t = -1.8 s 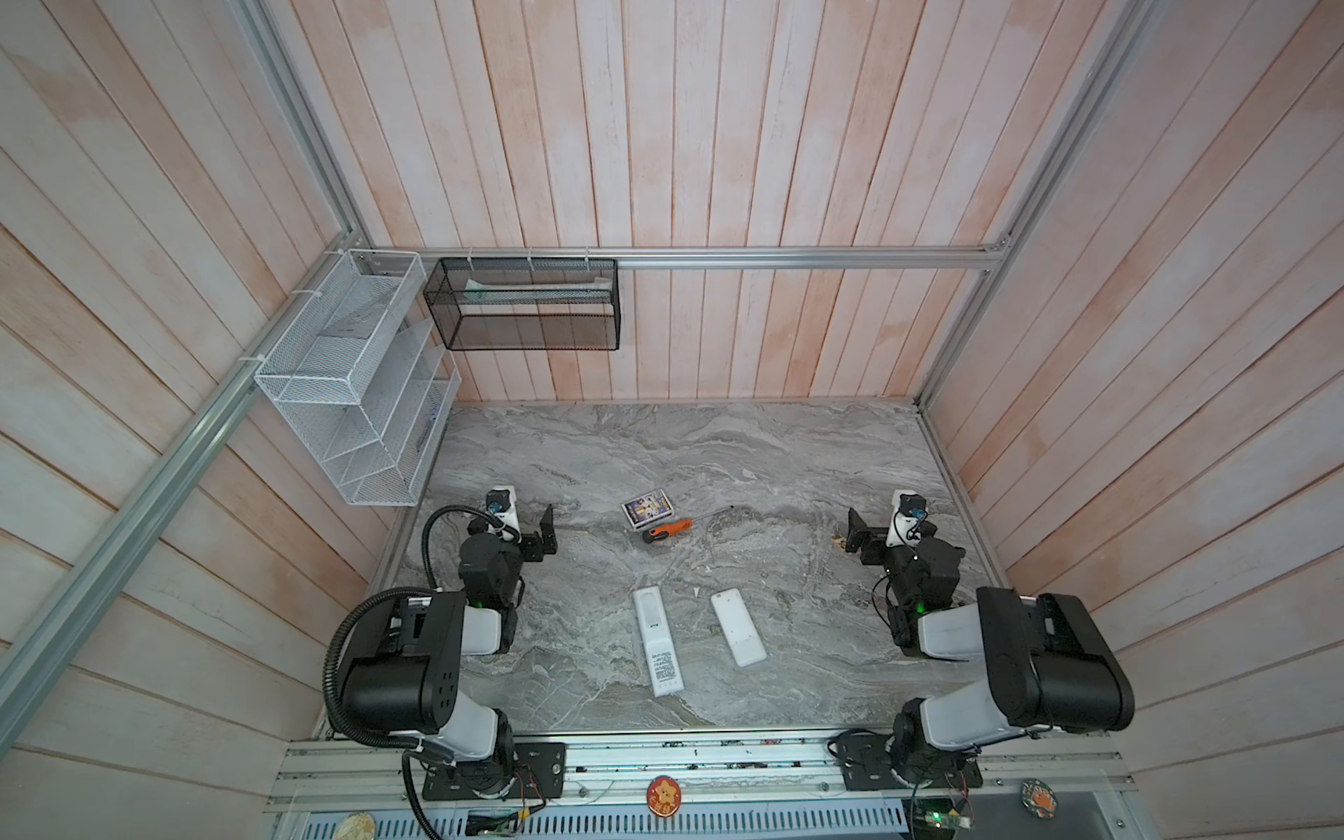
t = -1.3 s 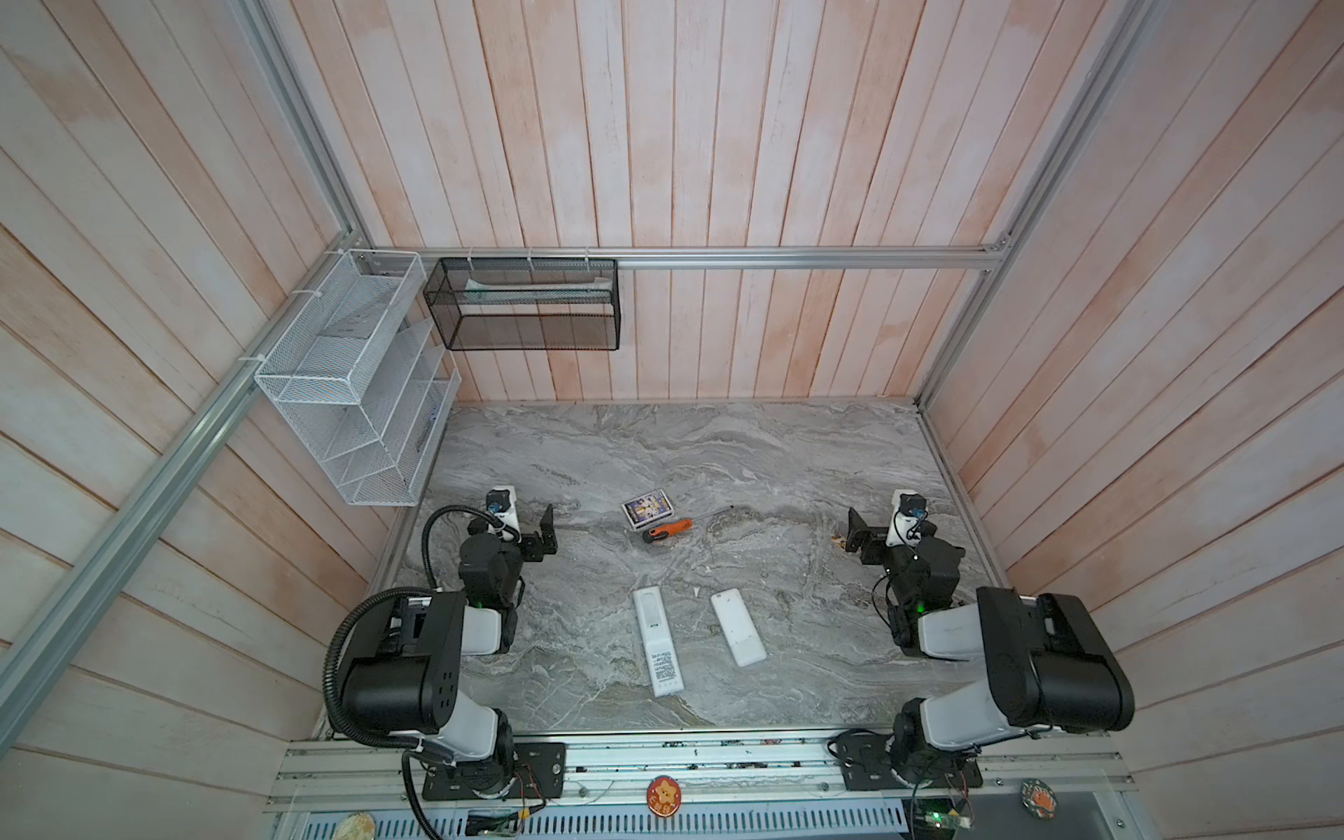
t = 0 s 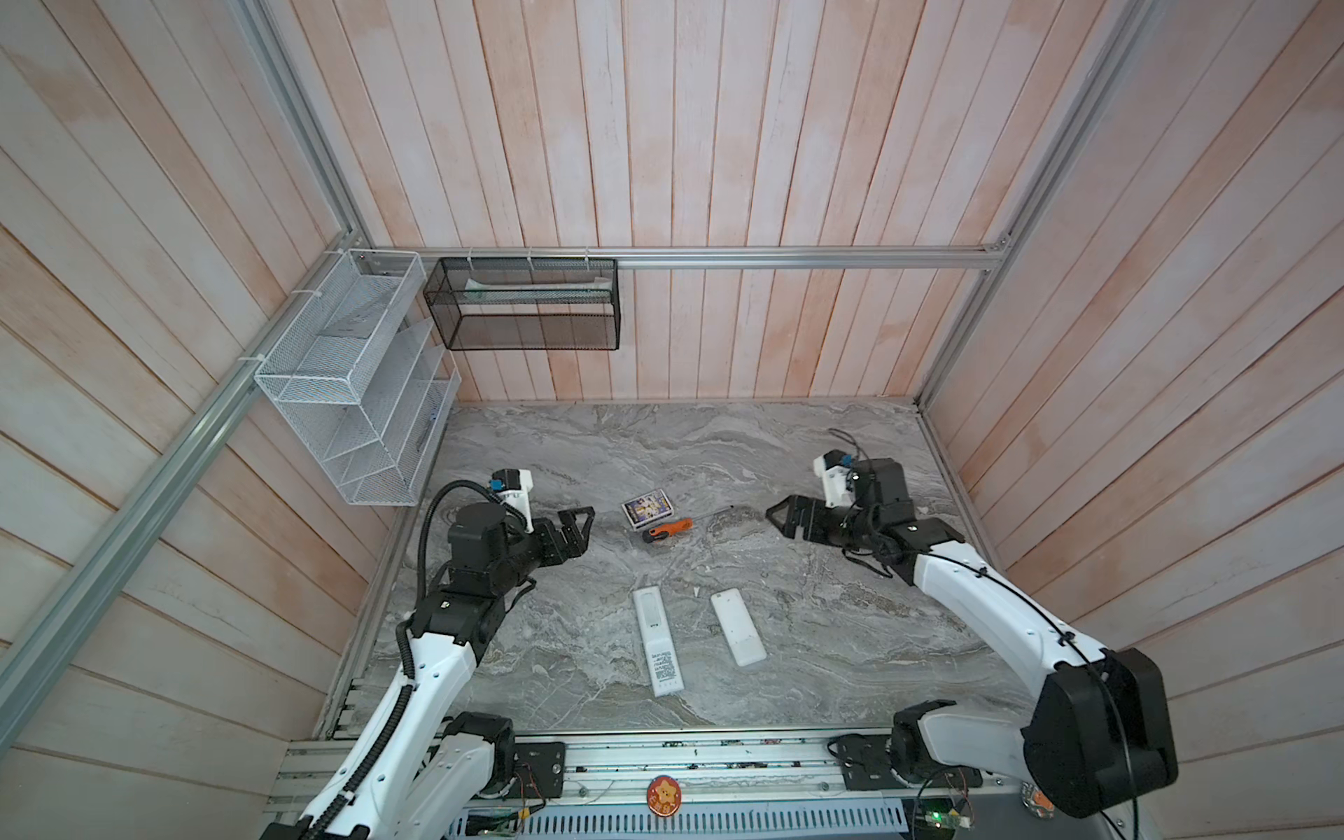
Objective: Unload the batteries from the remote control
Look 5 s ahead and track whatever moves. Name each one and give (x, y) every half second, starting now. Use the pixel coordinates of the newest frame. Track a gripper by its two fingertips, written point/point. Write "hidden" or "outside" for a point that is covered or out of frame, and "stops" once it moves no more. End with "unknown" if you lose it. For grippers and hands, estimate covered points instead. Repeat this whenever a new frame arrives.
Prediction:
short white remote control: (737, 626) (737, 626) (738, 627) (739, 627) (739, 626) (735, 616) (729, 601) (723, 578) (718, 551) (706, 538) (686, 539)
white battery cover: (748, 651) (748, 651) (748, 652) (750, 653) (750, 651) (745, 641) (739, 626) (734, 603) (728, 576) (716, 563) (697, 565)
robot's left gripper: (548, 520)/(592, 511) (579, 546)/(614, 537) (584, 553)/(617, 542) (584, 551)/(617, 540) (584, 552)/(617, 540) (585, 554)/(617, 540) (589, 554)/(619, 539) (596, 553)/(624, 536) (608, 546)/(632, 527) (637, 527)/(659, 509) (648, 518)/(669, 504)
robot's right gripper: (768, 514)/(806, 522) (727, 625)/(771, 613) (719, 641)/(760, 626) (721, 640)/(756, 625) (725, 637)/(753, 626) (723, 626)/(748, 615) (715, 611)/(741, 599) (709, 588)/(734, 577) (704, 562)/(727, 552) (696, 546)/(718, 536) (677, 548)/(698, 538)

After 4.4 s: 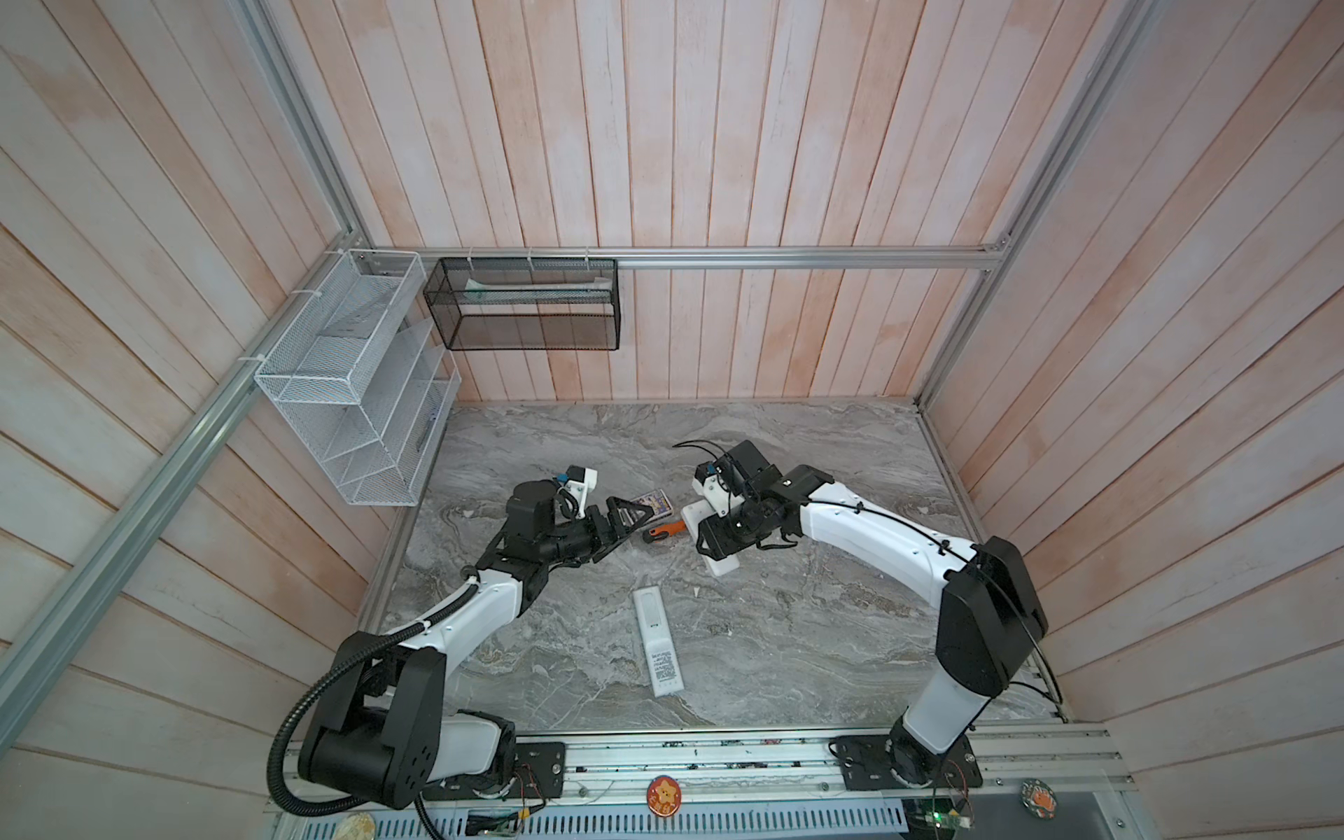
short white remote control: (710, 538) (690, 539) (675, 538) (669, 538) (668, 538) (668, 538) (668, 538) (668, 538) (643, 521) (628, 513) (624, 512)
white battery cover: (720, 563) (701, 564) (685, 564) (679, 563) (678, 563) (678, 563) (679, 563) (680, 563) (662, 539) (651, 528) (647, 526)
robot's left gripper: (630, 530)/(652, 512) (647, 517)/(668, 502) (647, 516)/(665, 505) (647, 517)/(661, 507) (649, 516)/(659, 509) (651, 517)/(656, 513) (651, 520)/(655, 516) (652, 522)/(655, 520) (622, 508)/(624, 506) (601, 505)/(602, 502) (598, 504)/(599, 501)
robot's right gripper: (698, 549)/(720, 538) (686, 547)/(708, 537) (657, 543)/(680, 531) (655, 547)/(677, 535) (653, 549)/(676, 536) (653, 549)/(675, 536) (649, 552)/(680, 534) (730, 477)/(763, 478) (731, 506)/(748, 518) (669, 542)/(684, 552) (654, 524)/(664, 533)

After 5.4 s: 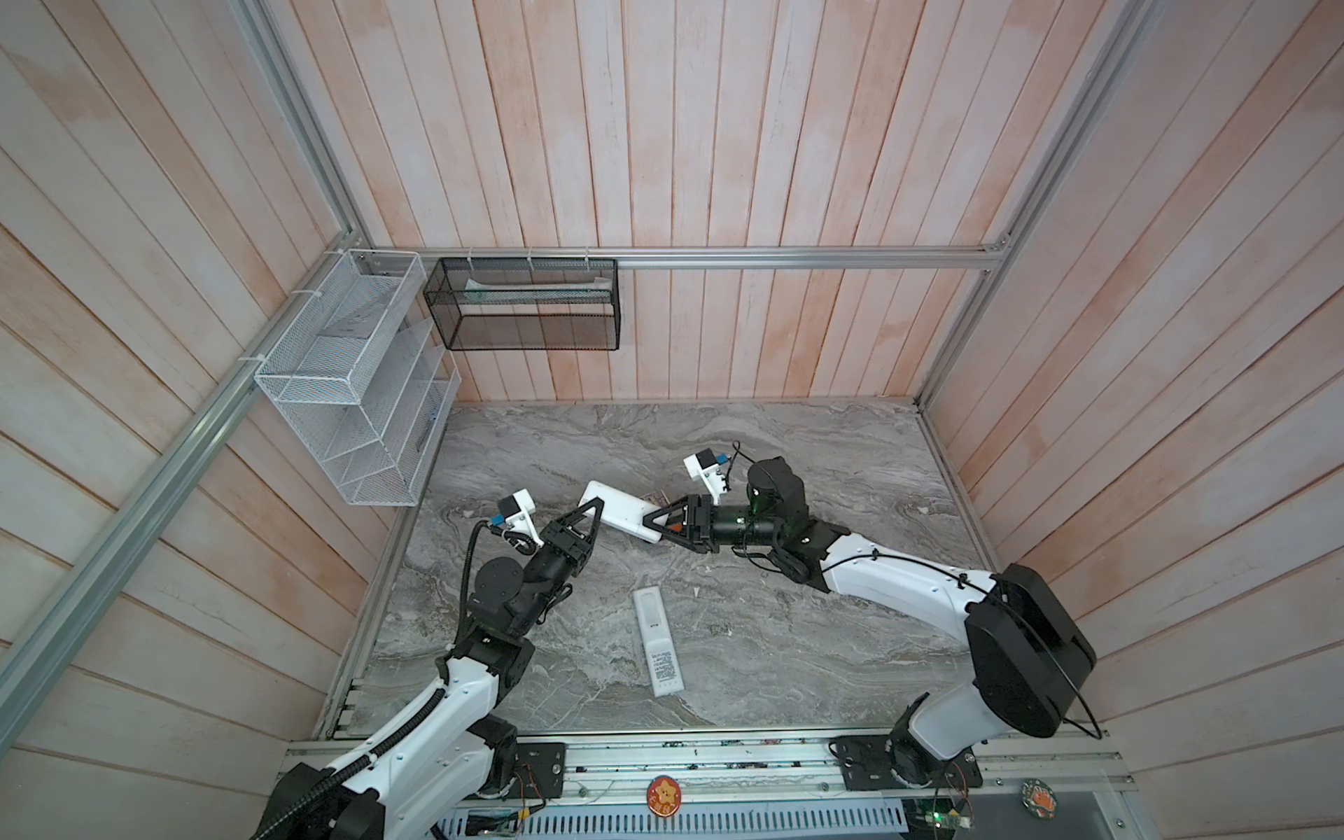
white battery cover: (645, 525) (645, 524) (645, 523) (645, 523) (647, 525) (649, 527) (651, 530) (652, 533) (653, 535) (657, 541) (664, 546)
robot's left gripper: (599, 504)/(600, 501) (600, 505)/(600, 501) (598, 504)/(598, 501) (598, 504)/(598, 501) (598, 505)/(599, 501) (601, 507)/(602, 503) (602, 508)/(602, 504) (603, 508)/(604, 504) (605, 511)/(606, 507) (611, 515)/(612, 511) (620, 524)/(621, 520)
robot's right gripper: (643, 521)/(652, 529) (642, 522)/(649, 529) (643, 521)/(647, 525) (643, 520)/(649, 527) (650, 519)/(656, 526) (658, 522)/(662, 526) (662, 521)/(670, 530) (651, 523)/(662, 533) (652, 527)/(659, 533) (661, 535)/(668, 542) (661, 550)/(674, 562)

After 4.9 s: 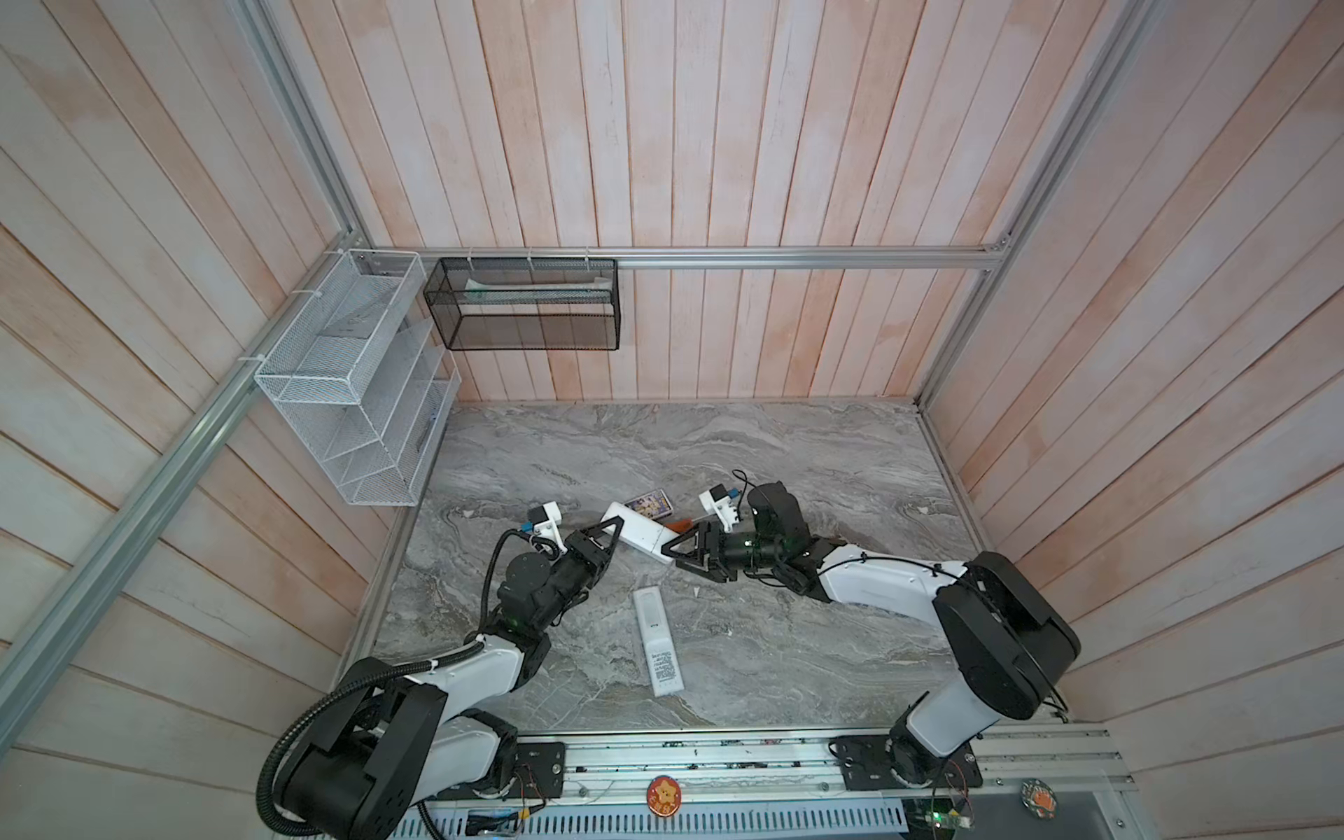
white battery cover: (664, 546) (664, 546) (667, 553) (667, 554) (666, 555) (666, 555) (666, 556) (667, 556) (680, 548) (731, 545) (752, 575)
robot's left gripper: (619, 524)/(620, 520) (620, 523)/(621, 519) (620, 527)/(622, 523) (622, 528)/(624, 524) (624, 528)/(626, 524) (625, 525)/(627, 521) (624, 527)/(627, 525) (625, 530)/(628, 527) (625, 532)/(628, 529) (625, 535)/(628, 531) (636, 543)/(638, 540)
robot's right gripper: (662, 550)/(675, 563) (655, 544)/(667, 556) (659, 549)/(667, 557) (664, 551)/(673, 559) (667, 550)/(676, 558) (670, 548)/(677, 555) (671, 548)/(679, 556) (672, 548)/(675, 551) (671, 537)/(673, 539) (739, 534)/(741, 536) (746, 567)/(748, 569)

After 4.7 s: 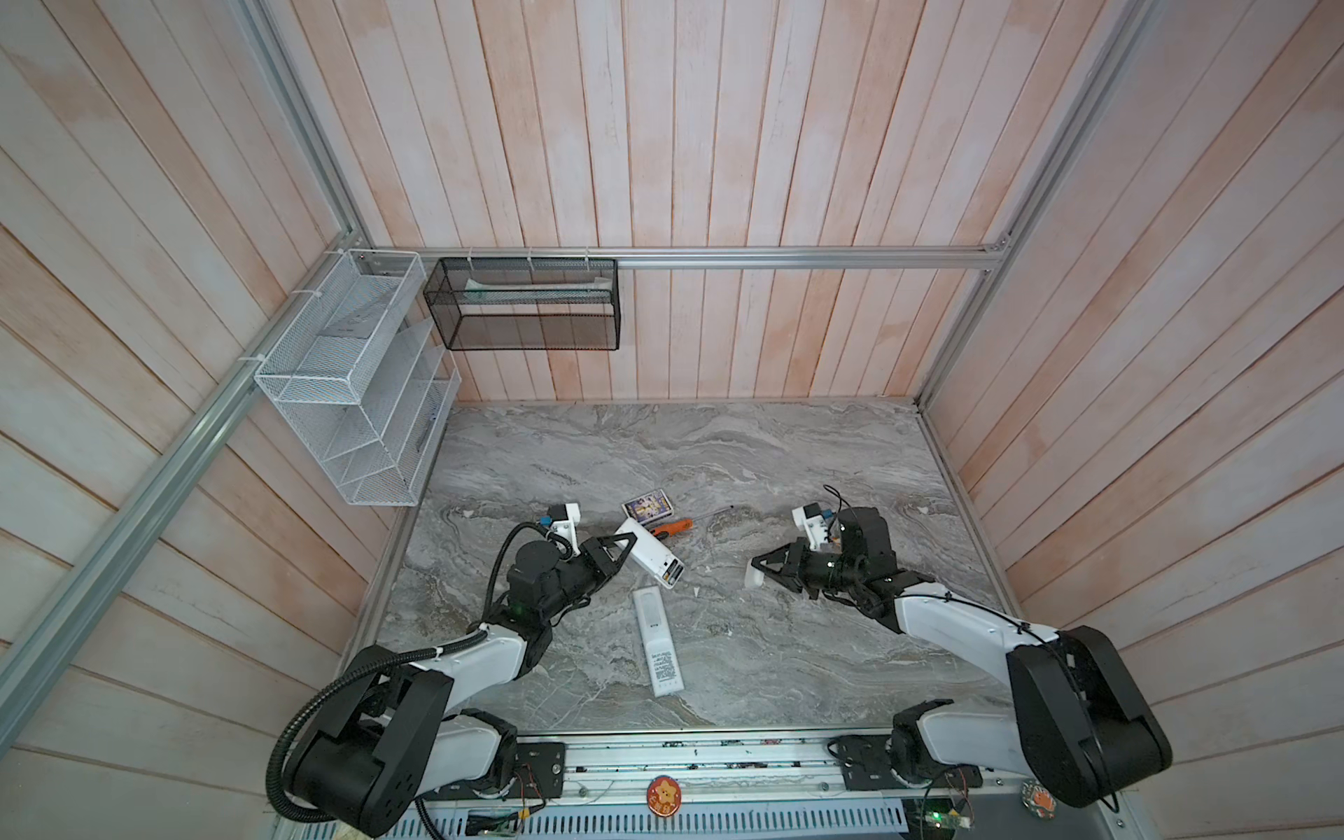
short white remote control: (649, 552) (654, 556) (655, 556) (655, 556) (662, 562) (672, 572) (683, 582) stops
robot's left gripper: (631, 540)/(634, 536) (636, 544)/(639, 540) (637, 544)/(639, 541) (637, 544)/(640, 541) (646, 545)/(649, 542) (672, 565)/(674, 561) (668, 571)/(676, 558) (652, 572)/(675, 547) (621, 567)/(652, 545) (596, 558)/(632, 544) (583, 565)/(622, 553)
robot's right gripper: (753, 562)/(755, 564) (746, 569)/(748, 571) (758, 575)/(765, 584) (767, 541)/(779, 550) (725, 551)/(746, 553) (736, 549)/(757, 552) (740, 552)/(761, 556) (740, 551)/(761, 557) (721, 527)/(743, 538) (684, 515)/(708, 532) (663, 521)/(683, 537)

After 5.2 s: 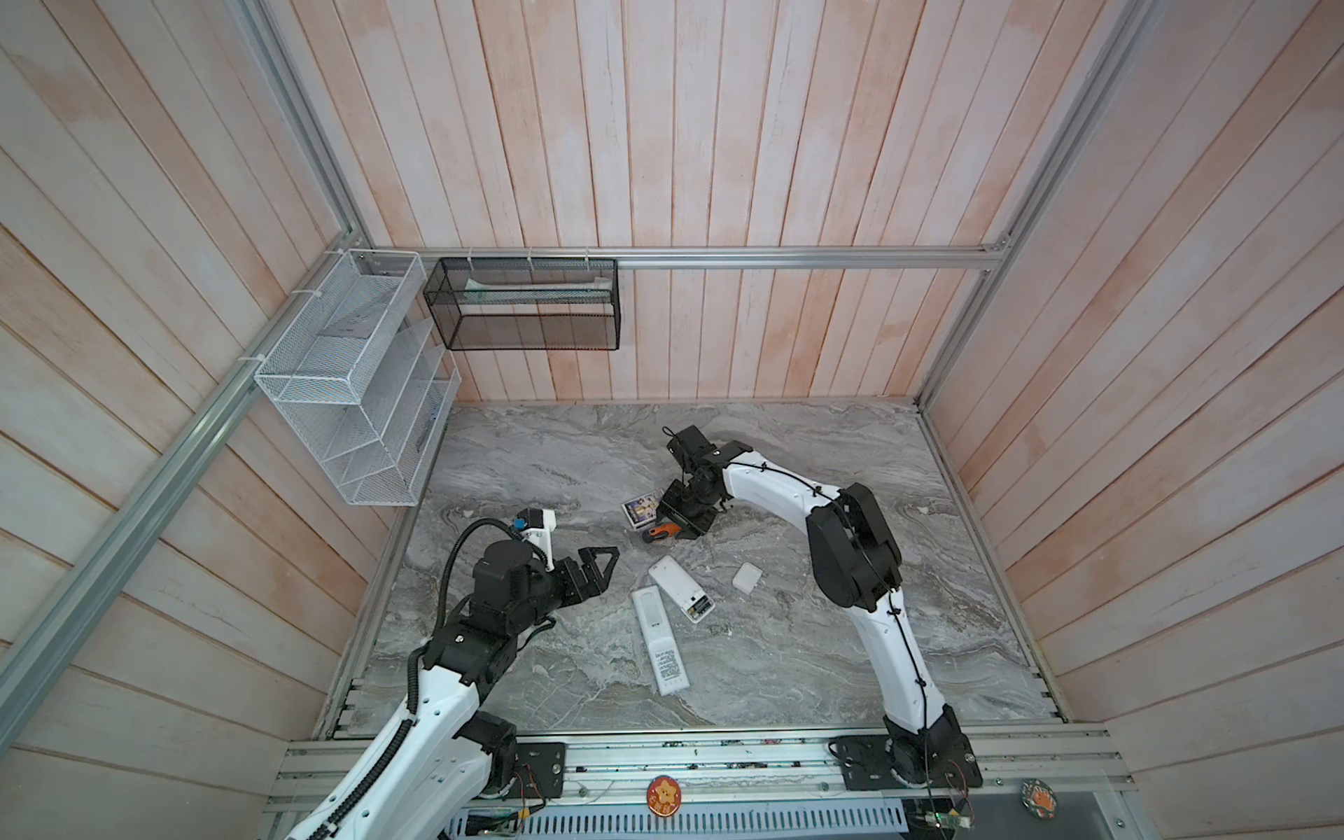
orange-handled screwdriver: (676, 527) (664, 531) (670, 533) (669, 534) (668, 535) (666, 534) (664, 531) (682, 514) (711, 537) (707, 559) (704, 564)
robot's left gripper: (578, 563)/(616, 552) (572, 566)/(609, 554) (586, 561)/(619, 549) (588, 559)/(620, 545) (582, 559)/(616, 548) (569, 557)/(600, 545) (567, 556)/(597, 545) (568, 555)/(595, 542) (622, 542)/(643, 533) (659, 511)/(681, 502) (670, 504)/(678, 501)
robot's right gripper: (656, 523)/(675, 537) (657, 530)/(662, 533) (698, 532)/(704, 536) (667, 521)/(695, 531) (648, 524)/(675, 532) (653, 535)/(671, 540) (653, 532)/(663, 535) (671, 502)/(681, 503) (711, 543)/(719, 538) (701, 562)/(706, 555) (698, 567)/(703, 560)

